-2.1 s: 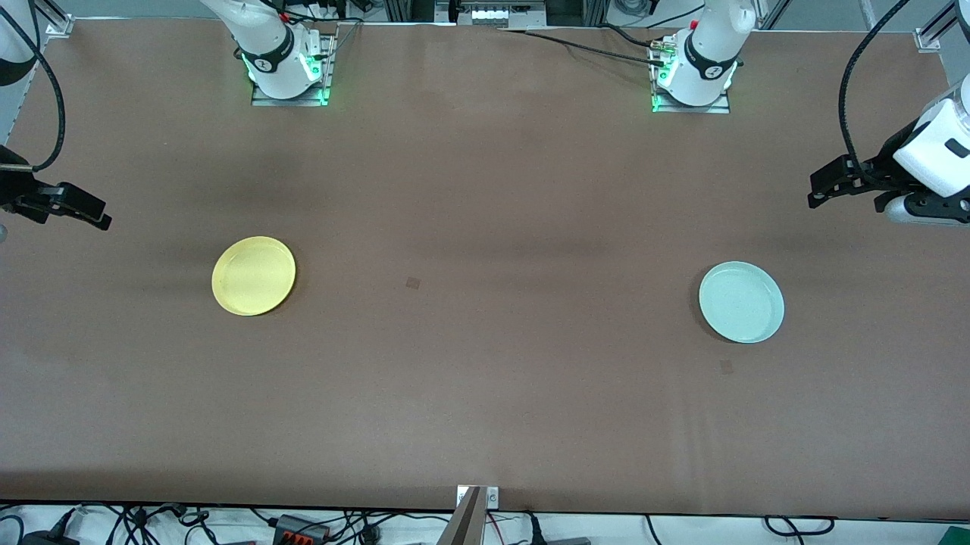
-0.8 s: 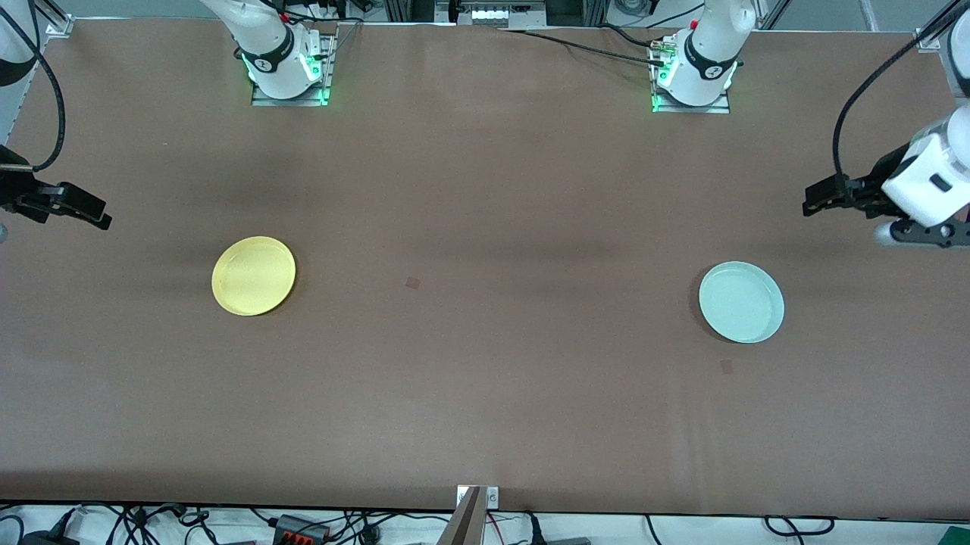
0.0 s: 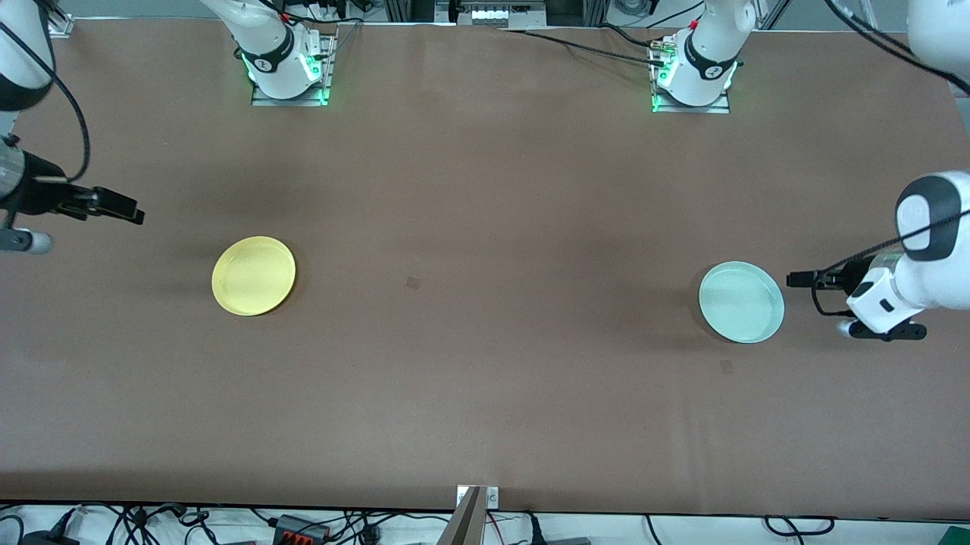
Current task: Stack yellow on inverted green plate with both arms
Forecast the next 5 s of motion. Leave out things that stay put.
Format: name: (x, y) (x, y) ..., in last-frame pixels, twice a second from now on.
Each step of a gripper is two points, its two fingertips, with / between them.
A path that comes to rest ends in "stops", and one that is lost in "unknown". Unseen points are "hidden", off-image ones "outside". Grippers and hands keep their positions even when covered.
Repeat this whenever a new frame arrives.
yellow plate: (253, 276) (253, 276) (253, 276) (253, 276) (250, 273) (249, 271) (249, 274) (284, 280) (284, 281) (286, 285) (295, 287)
pale green plate: (741, 301) (741, 301) (741, 301) (741, 301) (743, 313) (729, 312) (678, 309) (617, 293) (580, 281) (554, 276) (539, 273)
robot's left gripper: (789, 281)/(832, 283) (767, 303)/(801, 308) (765, 304)/(791, 310) (770, 309)/(777, 311) (780, 321)/(781, 321) (772, 321)/(773, 322) (726, 316)/(727, 317) (654, 286)/(656, 286) (600, 260)/(601, 260) (568, 255)/(569, 255) (557, 253)/(562, 249)
robot's right gripper: (89, 215)/(140, 219) (156, 246)/(199, 249) (174, 257)/(212, 263) (196, 256)/(227, 260) (207, 253)/(226, 257) (214, 258)/(217, 258) (205, 262)/(206, 262) (241, 269)/(242, 269) (240, 271)/(241, 271) (241, 274)/(242, 274) (253, 275)/(254, 276)

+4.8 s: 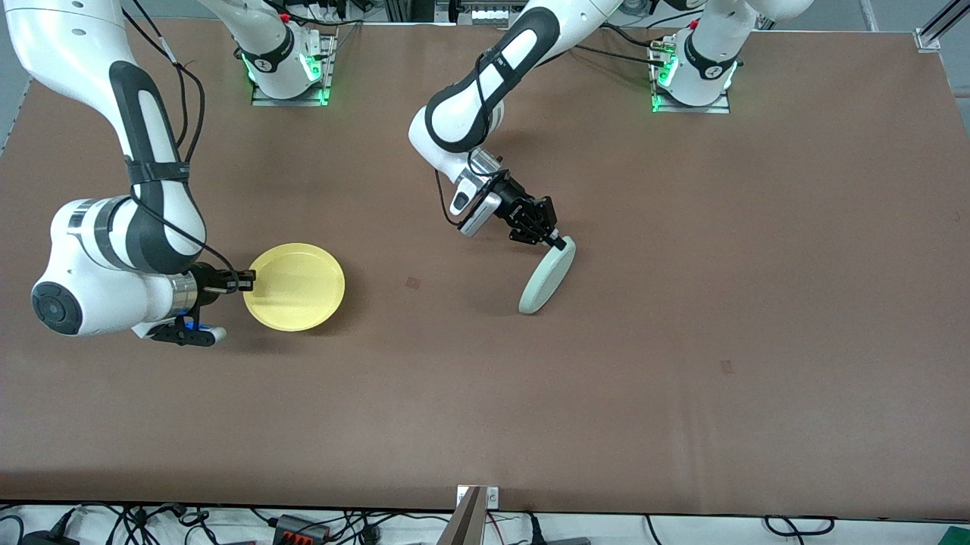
yellow plate: (294, 286) (297, 287) (300, 288) (304, 284) (369, 284) (445, 285) (482, 286) (508, 285) stops
pale green plate: (547, 276) (526, 268) (510, 268) (512, 278) (512, 280) (512, 280) (512, 280) (512, 280) hidden hidden hidden
robot's left gripper: (564, 249)/(564, 249) (523, 250)/(542, 240) (478, 240)/(514, 229) (475, 255)/(514, 240) (543, 271)/(588, 262) (632, 266)/(680, 271) (710, 250)/(760, 252) (760, 220)/(821, 220) (767, 218)/(826, 225) (788, 214)/(848, 222) (806, 200)/(866, 207)
robot's right gripper: (249, 275)/(250, 275) (253, 276)/(254, 277) (254, 276)/(256, 277) (256, 275)/(257, 275) (307, 270)/(308, 270) (402, 270)/(404, 270) (456, 264)/(457, 264) (471, 266)/(472, 267) (477, 259)/(478, 260) (469, 260)/(479, 265) (381, 270)/(421, 285)

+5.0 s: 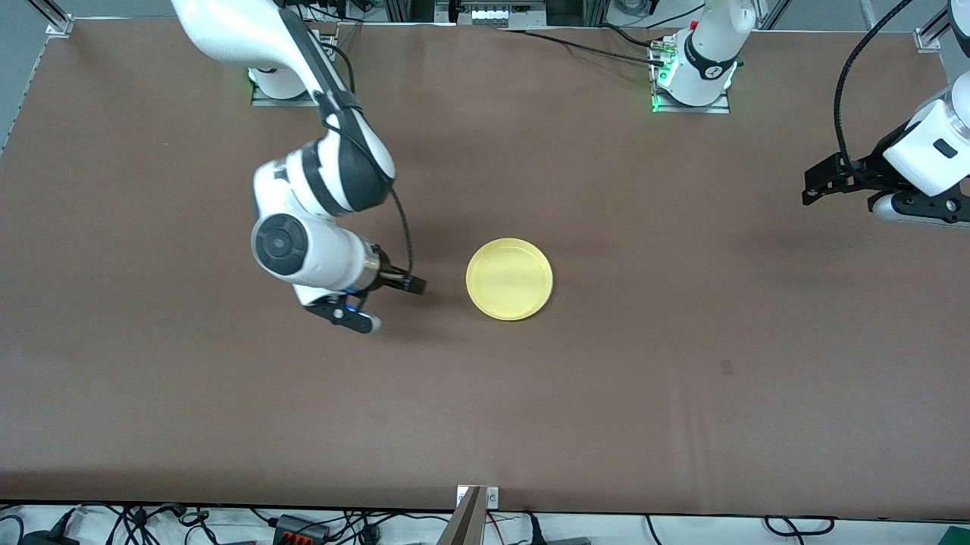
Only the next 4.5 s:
robot's right gripper: (374, 269)/(415, 284) (220, 277)/(265, 294) (124, 274)/(175, 291) (44, 253)/(100, 263) (15, 232)/(76, 236) (45, 220)/(103, 223) (51, 205)/(110, 208) stops

